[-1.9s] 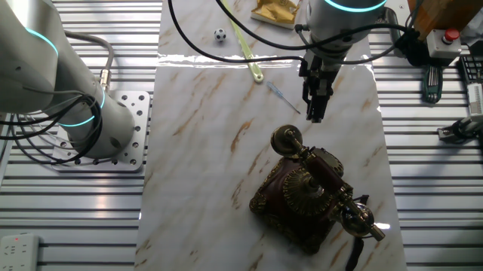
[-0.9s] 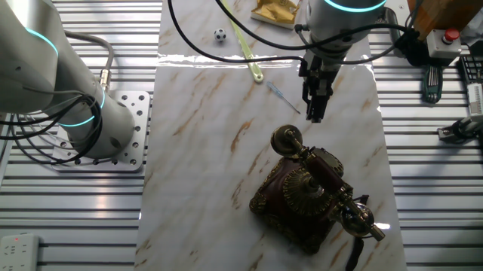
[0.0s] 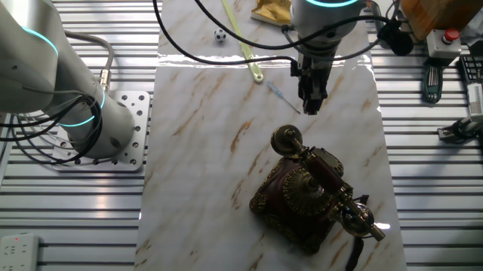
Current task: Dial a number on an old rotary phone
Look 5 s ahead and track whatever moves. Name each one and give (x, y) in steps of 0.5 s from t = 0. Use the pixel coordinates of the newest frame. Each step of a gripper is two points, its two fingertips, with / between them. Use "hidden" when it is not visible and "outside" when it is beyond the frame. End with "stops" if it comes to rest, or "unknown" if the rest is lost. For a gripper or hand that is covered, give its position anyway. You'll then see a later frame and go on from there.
gripper: (306, 87)/(309, 111) (308, 98)/(308, 102) stops

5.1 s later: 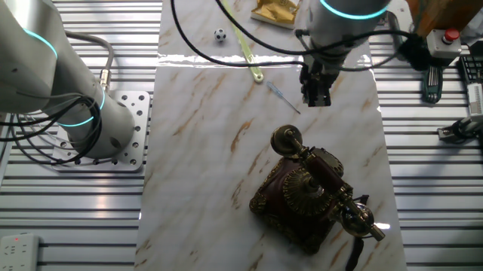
gripper: (307, 100)/(307, 100) (303, 98)/(303, 98) (302, 86)/(302, 86) (294, 79)/(294, 79) (289, 74)/(289, 74) stops

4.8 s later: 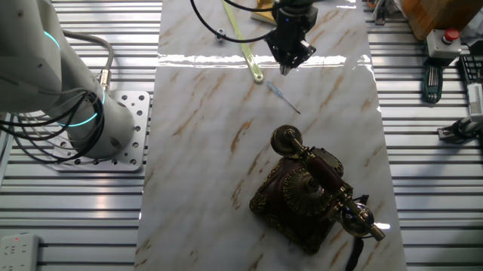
gripper: (285, 74)/(285, 74) (286, 74)/(286, 74) (286, 75)/(286, 75) (286, 77)/(286, 77) (285, 80)/(285, 80) stops

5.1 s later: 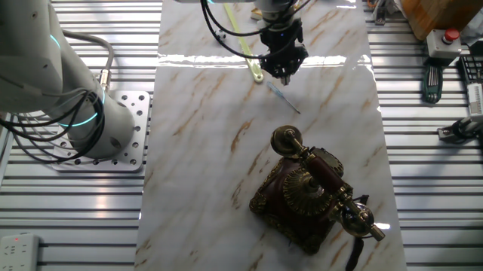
gripper: (285, 84)/(285, 84) (286, 84)/(286, 84) (285, 84)/(285, 84) (284, 83)/(284, 83) (284, 81)/(284, 81) (285, 81)/(285, 81) (283, 81)/(283, 81) (278, 79)/(278, 79) (273, 79)/(273, 79) stops

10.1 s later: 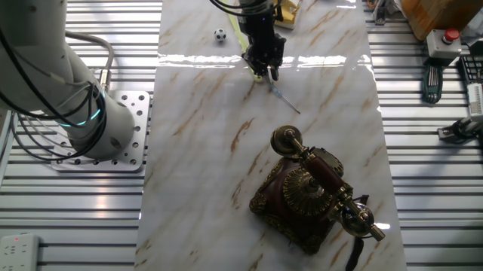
gripper: (269, 84)/(274, 81) (269, 84)/(275, 81) (270, 85)/(275, 81) (270, 86)/(275, 82) (270, 86)/(275, 82) (272, 87)/(277, 84) (273, 91)/(278, 87) stops

